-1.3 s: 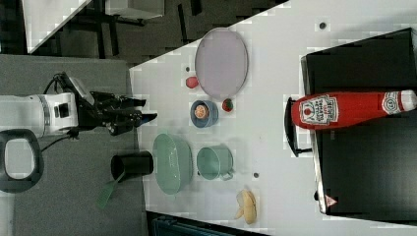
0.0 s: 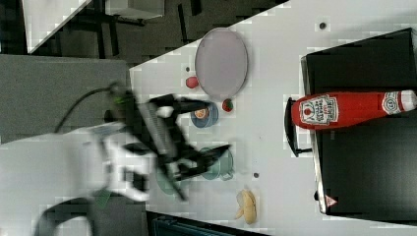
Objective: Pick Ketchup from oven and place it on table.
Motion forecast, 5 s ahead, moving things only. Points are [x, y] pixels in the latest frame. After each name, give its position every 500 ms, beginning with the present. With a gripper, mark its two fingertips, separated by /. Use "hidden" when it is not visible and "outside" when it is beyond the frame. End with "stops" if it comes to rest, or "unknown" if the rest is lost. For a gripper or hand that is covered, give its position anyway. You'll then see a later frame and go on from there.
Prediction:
red plush ketchup bottle: [347, 108] [347, 108] [347, 108] [350, 106] [355, 102] [328, 92] [274, 95] [210, 103] [182, 110] [228, 118] [255, 124]
black two-finger gripper: [210, 104]/[231, 146] [251, 101]/[269, 141] [292, 97]/[307, 136] [313, 99]/[324, 132] [319, 104]/[328, 128] [298, 96]/[308, 124] [254, 101]/[264, 126] [200, 111]/[210, 129] [177, 120]/[187, 133] [223, 126]/[231, 138] [249, 132]/[258, 147]

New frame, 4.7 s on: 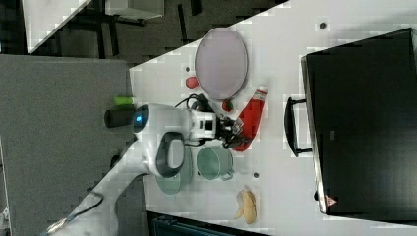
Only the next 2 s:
red plush ketchup bottle: [249, 121] [257, 125] stops
black two-finger gripper: [242, 128]/[251, 140] [244, 128]/[254, 146] [204, 107]/[218, 127] [153, 101]/[166, 124] [119, 96]/[131, 122]

